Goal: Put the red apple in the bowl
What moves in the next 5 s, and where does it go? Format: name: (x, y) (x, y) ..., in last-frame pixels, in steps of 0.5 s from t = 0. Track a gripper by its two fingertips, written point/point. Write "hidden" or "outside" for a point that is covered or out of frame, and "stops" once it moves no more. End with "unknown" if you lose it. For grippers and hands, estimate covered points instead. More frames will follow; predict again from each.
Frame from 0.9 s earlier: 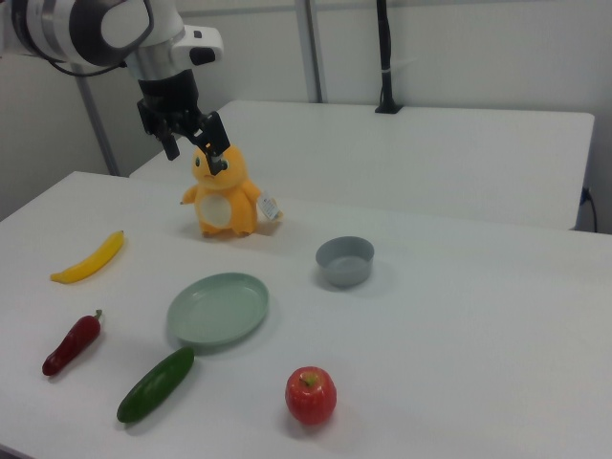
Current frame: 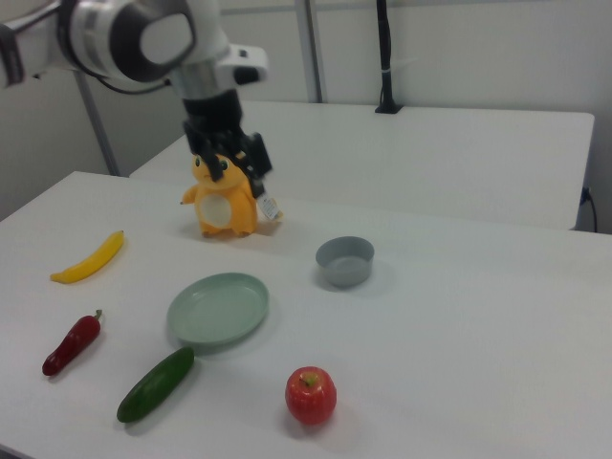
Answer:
red apple: (311, 395) (311, 395) (311, 395) (311, 395) (311, 395) (310, 395) (310, 396) (309, 393) (314, 341) (320, 296) (330, 275)
gripper: (261, 197)/(224, 183) (337, 281)/(290, 262) (353, 349)/(306, 326) (343, 382)/(306, 345) (334, 395)/(315, 346) (327, 402)/(309, 354) (326, 416)/(305, 373) (323, 411)/(305, 376) (335, 386)/(315, 352) (333, 301)/(316, 273) (341, 263)/(324, 236)

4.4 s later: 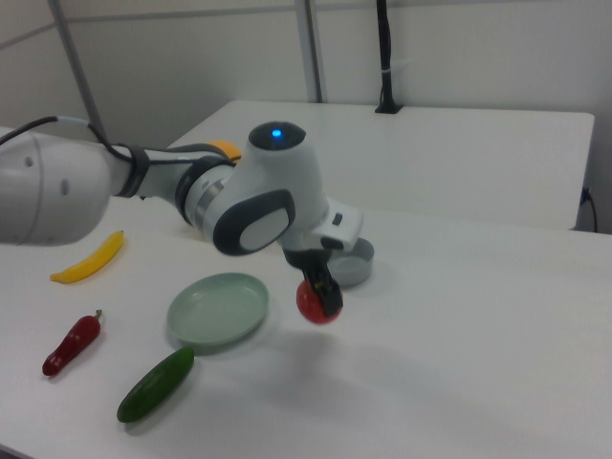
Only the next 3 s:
red apple: (318, 300) (328, 279) (337, 258) (346, 241) (347, 247) stops
gripper: (332, 316)/(314, 287) (340, 263)/(324, 236) (357, 253)/(340, 227) (357, 253)/(340, 228) (357, 251)/(335, 221) (350, 234)/(325, 207) (299, 207)/(262, 190)

